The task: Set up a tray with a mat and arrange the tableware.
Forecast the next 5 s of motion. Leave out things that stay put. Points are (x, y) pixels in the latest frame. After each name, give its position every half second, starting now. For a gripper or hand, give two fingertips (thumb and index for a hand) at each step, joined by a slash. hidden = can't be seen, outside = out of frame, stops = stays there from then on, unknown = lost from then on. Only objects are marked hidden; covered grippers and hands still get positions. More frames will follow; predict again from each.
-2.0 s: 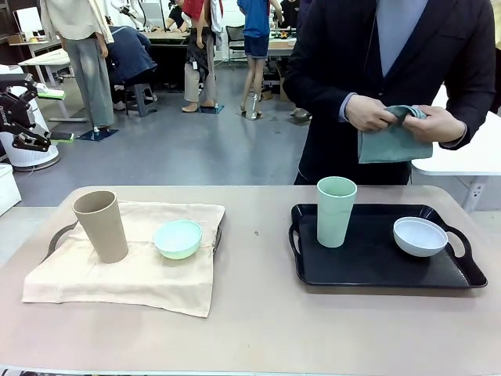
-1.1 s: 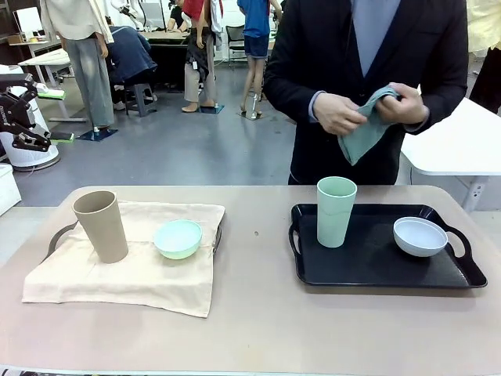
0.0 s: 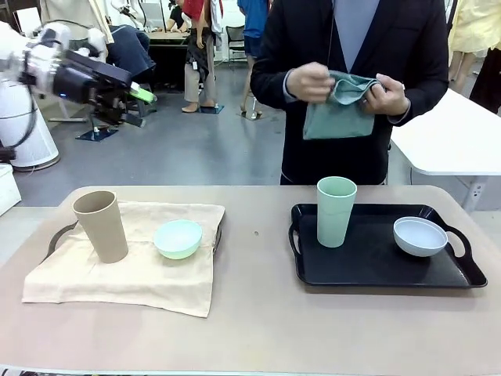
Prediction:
teal cloth mat: (341, 107) (334, 108) (333, 106) (332, 105) (326, 109) (323, 116) (323, 126) (324, 131) (329, 123) (319, 124) (324, 114)
hand on the left: (330, 74)/(334, 81) (340, 61)/(344, 71) (319, 54)/(324, 63) (287, 50)/(294, 56) (301, 39)/(310, 44) (315, 41)/(323, 47) (330, 52)/(333, 60) (341, 59)/(341, 68) (333, 52)/(335, 58) (330, 49)/(332, 53) (326, 44)/(331, 42)
hand on the right: (377, 75)/(373, 86) (354, 69)/(348, 88) (366, 75)/(360, 92) (388, 93)/(383, 102) (359, 124)/(359, 135) (347, 117)/(348, 129) (347, 86)/(346, 97) (348, 59)/(345, 69) (353, 46)/(350, 55) (345, 51)/(340, 58) (347, 54)/(342, 61)
robot's left gripper: (154, 104)/(146, 125) (217, 175)/(211, 161) (223, 185)/(218, 166) (264, 201)/(265, 186) (291, 216)/(296, 196) (309, 218)/(315, 195) (306, 222)/(310, 201) (309, 223)/(313, 202) (310, 224)/(314, 202) (316, 227)/(320, 206) (331, 230)/(334, 208)
robot's right gripper: outside outside/(495, 152) outside/(493, 155) outside/(467, 182) (494, 227)/(452, 211) (483, 232)/(442, 216) (476, 229)/(438, 214) (467, 225)/(432, 211) (464, 234)/(430, 221) (454, 242)/(422, 230) (450, 247)/(418, 235)

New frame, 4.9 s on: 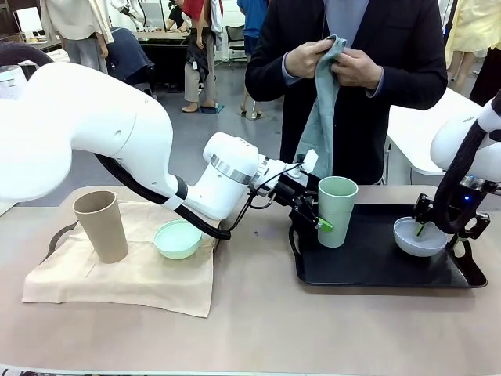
tall green cup: (336, 211) (336, 211) (337, 211) (337, 210) (330, 185) (341, 153) (345, 137) stops
white bowl: (420, 237) (420, 237) (420, 229) (416, 226) (416, 215) (451, 182) (472, 164) stops
teal cloth mat: (321, 117) (336, 100) (346, 107) (352, 84) (350, 122) (365, 165) (377, 209) (385, 245) (389, 258) stops
hand on the left: (330, 45)/(333, 42) (313, 39)/(321, 42) (295, 51)/(299, 60) (283, 25)/(289, 31) (299, 49)/(305, 55) (301, 126)/(309, 138) (304, 207)/(309, 220) (307, 239)/(305, 261) (283, 221)/(284, 244) (238, 167)/(250, 183) (264, 166)/(267, 176)
hand on the right: (343, 49)/(336, 56) (364, 74)/(369, 81) (404, 49)/(404, 59) (429, 23)/(427, 31) (423, 51)/(421, 63) (445, 135)/(447, 144) (471, 212)/(474, 225) (484, 260)/(491, 272) (473, 247)/(483, 257) (440, 183)/(449, 192) (410, 169)/(413, 177)
robot's left gripper: (329, 229)/(332, 208) (337, 229)/(339, 216) (337, 229)/(339, 217) (337, 226)/(338, 219) (329, 208)/(330, 190) (334, 172)/(334, 151) (343, 167)/(342, 145) stops
robot's right gripper: (451, 247)/(418, 235) (436, 245)/(430, 243) (438, 245)/(429, 242) (435, 238)/(432, 237) (437, 228)/(434, 227) (480, 177)/(476, 176) outside/(497, 179) stops

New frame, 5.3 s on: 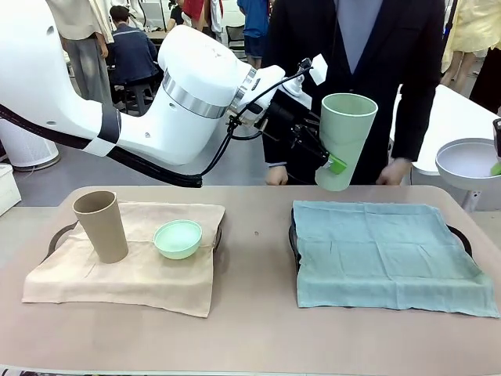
tall green cup: (344, 140) (344, 140) (344, 140) (337, 155) (331, 172) (333, 185) (338, 208) (339, 215) stops
white bowl: (472, 164) (472, 164) (472, 164) (458, 185) (440, 209) (427, 220) (408, 233) (405, 238) stops
hand on the left: (282, 183)/(276, 190) (272, 185)/(268, 192) (278, 184)/(273, 191) (281, 183)/(276, 191) (284, 183)/(278, 191) (285, 183)/(280, 191) (286, 184)/(281, 192) (286, 184)/(281, 192) (285, 184)/(281, 192) (285, 184)/(280, 192) (293, 182)/(288, 189)
hand on the right: (380, 181)/(387, 187) (374, 183)/(380, 190) (380, 183)/(387, 190) (384, 183)/(391, 190) (387, 183)/(394, 190) (388, 183)/(395, 190) (388, 183)/(395, 190) (388, 183)/(395, 190) (389, 183)/(396, 191) (390, 183)/(396, 191) (384, 183)/(391, 190)
robot's left gripper: (341, 169)/(340, 147) (341, 169)/(340, 147) (341, 169)/(340, 147) (339, 174)/(338, 152) (331, 202)/(331, 181) (331, 214)/(332, 193) (336, 235)/(338, 215) (338, 237)/(341, 213) (333, 238)/(336, 215) (315, 233)/(314, 213) (301, 212)/(296, 192)
robot's right gripper: outside/(497, 176) outside/(497, 176) outside/(497, 176) (497, 184)/(493, 183) (457, 229)/(453, 228) (448, 236)/(445, 235) (425, 244)/(422, 244) (431, 249)/(408, 244) (439, 244)/(417, 240) (468, 239)/(441, 236) outside/(496, 225)

